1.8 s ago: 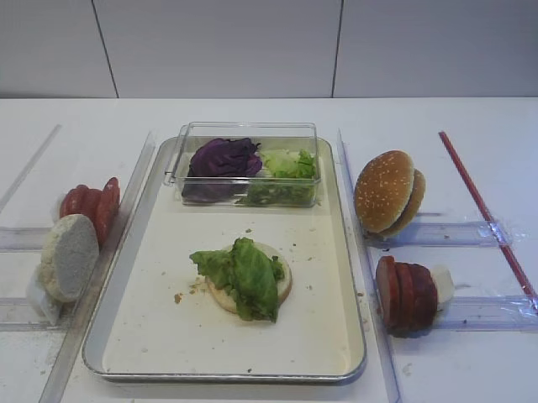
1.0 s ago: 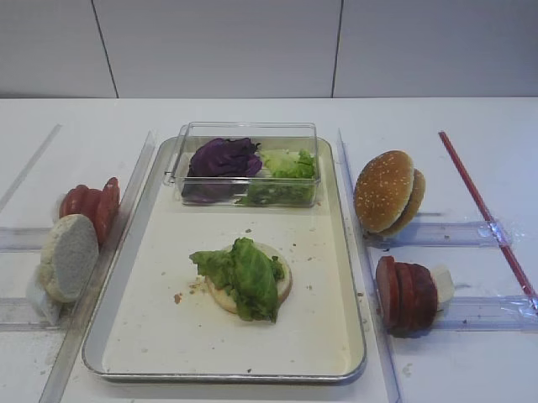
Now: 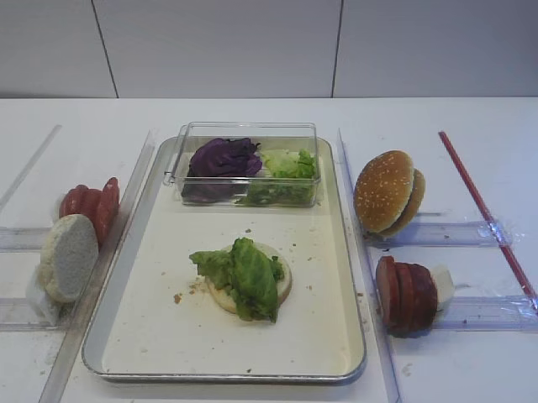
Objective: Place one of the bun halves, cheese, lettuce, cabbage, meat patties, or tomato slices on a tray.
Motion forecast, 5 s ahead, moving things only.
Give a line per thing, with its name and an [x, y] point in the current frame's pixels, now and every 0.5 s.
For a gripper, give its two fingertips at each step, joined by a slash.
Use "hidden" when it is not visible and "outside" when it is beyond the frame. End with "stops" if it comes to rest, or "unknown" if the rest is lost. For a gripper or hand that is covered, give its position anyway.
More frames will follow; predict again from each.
robot's left gripper: outside outside outside outside/[30, 159] [43, 139]/[94, 148] [84, 171]/[126, 179] [93, 174]/[125, 178] [91, 168]/[123, 171] [94, 192]/[124, 197] [107, 197]/[132, 199] [103, 205]/[124, 208]

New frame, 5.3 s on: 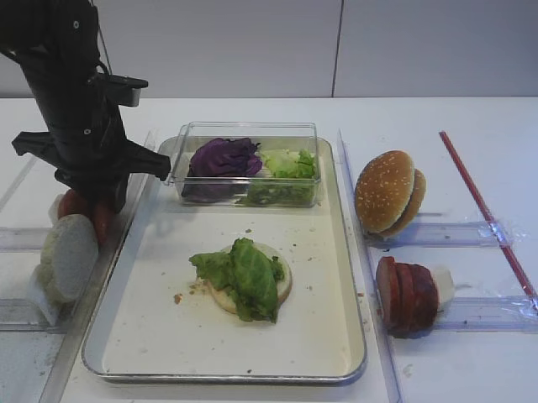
red tomato slice: [105, 212] [104, 209] [103, 204] [101, 181] [99, 166] [98, 164] [86, 185] [110, 226] [161, 227] [211, 219] [240, 237]
robot's left gripper: [103, 205]/[117, 207] [106, 205]/[111, 206] [102, 199]/[107, 200] [95, 176]/[101, 176] [100, 162]/[105, 162] [101, 148]/[106, 149] [86, 179]/[92, 179] [106, 220]/[112, 219] [161, 218]/[165, 217] [219, 214]/[223, 212] [244, 235]/[247, 232]

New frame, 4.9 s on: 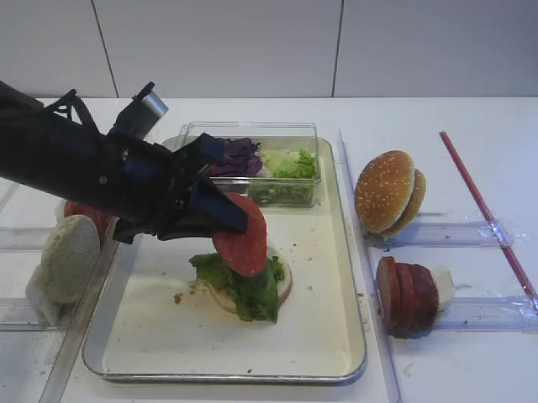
red tomato slice: [239, 234] [246, 253] [244, 259] [242, 264] [227, 260] stops
green lettuce leaf: [241, 276] [241, 278] [240, 281] [239, 283] [230, 278] stops
bottom bun half: [249, 278] [249, 280] [247, 279] [245, 278] [235, 273] stops
robot's left gripper: [242, 230]/[246, 227] [250, 249]/[253, 247] [249, 266]/[253, 264] [247, 267]/[250, 264] [222, 262]/[242, 243] [224, 261]/[249, 235] [231, 249]/[254, 220] [231, 239]/[253, 209] [227, 229]/[249, 200] [227, 220]/[249, 192] [235, 217]/[257, 193]

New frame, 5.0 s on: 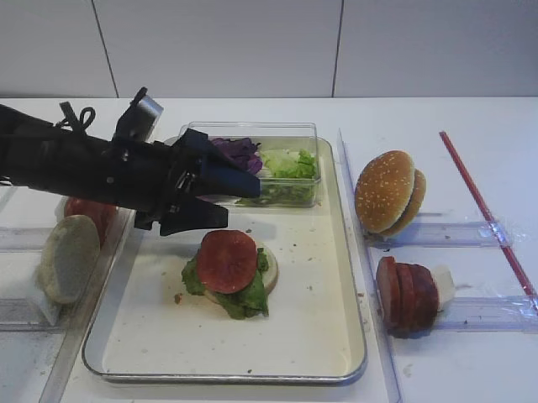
robot's left gripper: [235, 217]/[256, 193] [227, 207]/[253, 188] [194, 204]/[225, 190] [144, 172]/[179, 168] [70, 143]/[111, 149] [24, 80]/[72, 87] outside outside outside outside outside

